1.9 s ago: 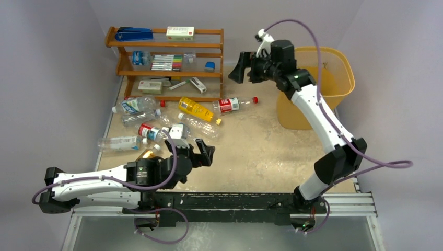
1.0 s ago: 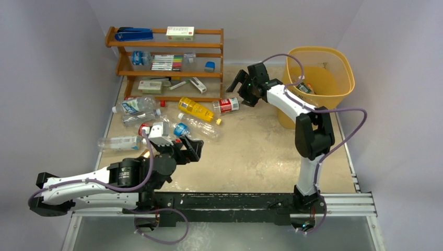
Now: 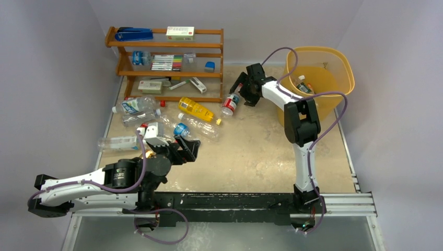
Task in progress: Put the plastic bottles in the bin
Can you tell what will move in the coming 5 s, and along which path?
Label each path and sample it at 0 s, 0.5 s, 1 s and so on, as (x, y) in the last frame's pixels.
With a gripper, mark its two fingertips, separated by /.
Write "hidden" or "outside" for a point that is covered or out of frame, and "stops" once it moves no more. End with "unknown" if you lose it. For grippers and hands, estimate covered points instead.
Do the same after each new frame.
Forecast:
red-label bottle with red cap: (233, 101) (236, 106) (248, 82) (275, 61) (318, 53) (316, 77) (320, 78) stops
robot's left gripper: (180, 142)/(199, 141) (180, 143)/(199, 141) (181, 143)/(201, 142) (182, 143)/(202, 142) (183, 143)/(203, 142) (184, 143)/(204, 142) (184, 144)/(204, 142) (171, 144)/(190, 140) (160, 143)/(179, 137) stops
robot's right gripper: (231, 93)/(245, 103) (231, 98)/(242, 104) (239, 80)/(249, 83) (274, 45)/(287, 49) (314, 40)/(329, 47) (310, 44)/(330, 52) (280, 51)/(302, 52) (224, 93)/(241, 88) (193, 129)/(205, 121) (189, 140)/(200, 132) (190, 144)/(196, 138)

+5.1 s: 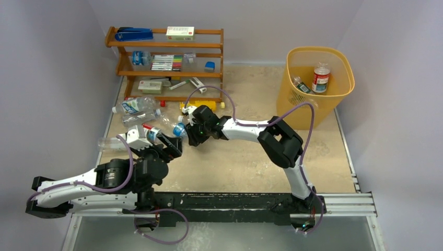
blue-label clear bottle: (176, 128) (182, 120) (202, 105) (252, 64) (295, 49) (308, 46) (303, 74) (305, 78) stops
robot's left gripper: (163, 143)/(182, 137) (165, 144)/(183, 137) (166, 143)/(184, 137) (166, 143)/(185, 137) (166, 143)/(185, 137) (166, 143)/(185, 137) (167, 144)/(185, 138) (169, 144)/(189, 138) stops
robot's right gripper: (190, 143)/(196, 139) (197, 141)/(202, 137) (207, 132)/(213, 128) (255, 91)/(263, 89) (292, 75)/(299, 76) (302, 70)/(309, 71) (303, 67)/(317, 71) (299, 64)/(315, 67) (244, 85)/(258, 80) (215, 111)/(228, 105) (209, 123)/(221, 116)

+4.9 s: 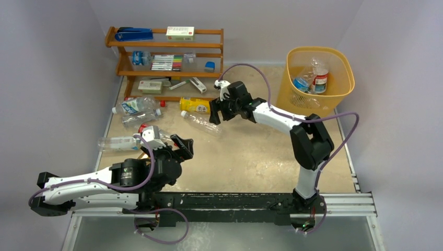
blue-label clear bottle: (305, 80) (305, 80) (305, 80) (305, 80) (305, 80) (305, 80) (307, 82) (319, 88) stops
unlabelled clear bottle with white cap: (204, 123) (202, 124) (200, 123) (205, 113) (235, 82) (276, 58) (308, 52) (322, 60) (319, 66) (312, 68) (305, 70)
robot's right gripper: (210, 121)/(222, 114) (204, 130)/(215, 122) (205, 132)/(211, 128) (211, 125)/(218, 120) (240, 98)/(249, 94) (280, 64)/(291, 63) (307, 64)/(316, 66) (319, 66)/(328, 70) (316, 66)/(331, 71) (312, 63)/(329, 67) (253, 77)/(270, 74)

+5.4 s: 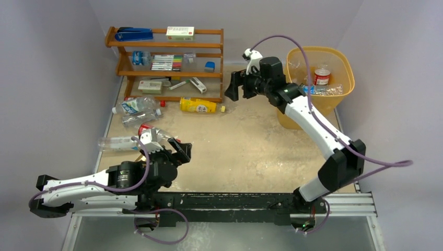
bottle with red, white and teal label: (157, 134) (157, 134) (157, 135) (156, 135) (156, 135) (159, 135) (168, 131) (189, 112) (237, 54) (297, 40) (307, 44)
crumpled bottle with pale blue label: (135, 106) (135, 106) (135, 106) (135, 106) (135, 106) (135, 106) (134, 110) (132, 115) stops
robot's left gripper: (171, 149)/(191, 144) (167, 150)/(187, 145) (160, 149)/(178, 142) (157, 149)/(176, 142) (158, 149)/(177, 142) (159, 149)/(178, 142) (160, 148)/(179, 142) (161, 148)/(180, 142) (164, 147)/(184, 141) (169, 143)/(189, 138) (168, 144)/(188, 138)
robot's right gripper: (226, 93)/(242, 87) (212, 105)/(224, 98) (181, 143)/(190, 135) (172, 142)/(181, 133) (173, 147)/(180, 140) (174, 147)/(178, 143) (186, 146)/(190, 142) (205, 134)/(210, 130) (246, 87)/(253, 84) (295, 68)/(302, 68) (304, 69)/(311, 71)

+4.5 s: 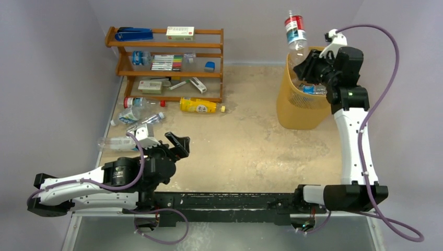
bottle with red, white and teal label: (297, 40) (307, 44) (311, 62) (315, 74) (317, 76) stops
robot's left gripper: (169, 143)/(189, 138) (168, 144)/(188, 138) (168, 144)/(188, 139) (168, 144)/(188, 139) (173, 144)/(194, 139) (194, 134)/(217, 131) (206, 123)/(229, 121) (182, 116)/(203, 111) (184, 115)/(206, 112) (179, 114)/(200, 110) (177, 124)/(197, 119)
robot's right gripper: (295, 68)/(302, 68) (305, 69)/(312, 71) (302, 70)/(320, 75) (312, 57)/(334, 62) (282, 71)/(300, 70) (253, 101)/(268, 96) (247, 105)/(260, 100) (235, 103)/(248, 101) (218, 94)/(231, 90) (213, 106)/(226, 100) (208, 104)/(219, 97)

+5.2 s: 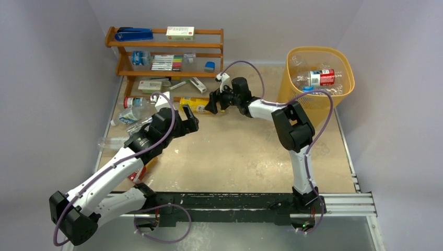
yellow bottle: (200, 106) (193, 113) (187, 118) (184, 122) (195, 116) (228, 93) (288, 65) (309, 61) (300, 71) stops
robot's left gripper: (177, 126)/(197, 120) (172, 132)/(191, 125) (173, 135)/(192, 128) (168, 136)/(187, 129) (169, 136)/(188, 129) (170, 135)/(189, 127) (173, 133)/(191, 126) (174, 133)/(192, 126) (175, 134)/(193, 127) (175, 134)/(194, 127) (176, 131)/(196, 123)
robot's right gripper: (205, 108)/(215, 100) (201, 124)/(210, 115) (191, 127)/(201, 117) (183, 128)/(189, 123) (196, 133)/(203, 127) (232, 89)/(242, 85) (293, 58)/(306, 59) (304, 65)/(315, 67) (301, 65)/(319, 68) (300, 58)/(320, 59) (254, 88)/(269, 82)

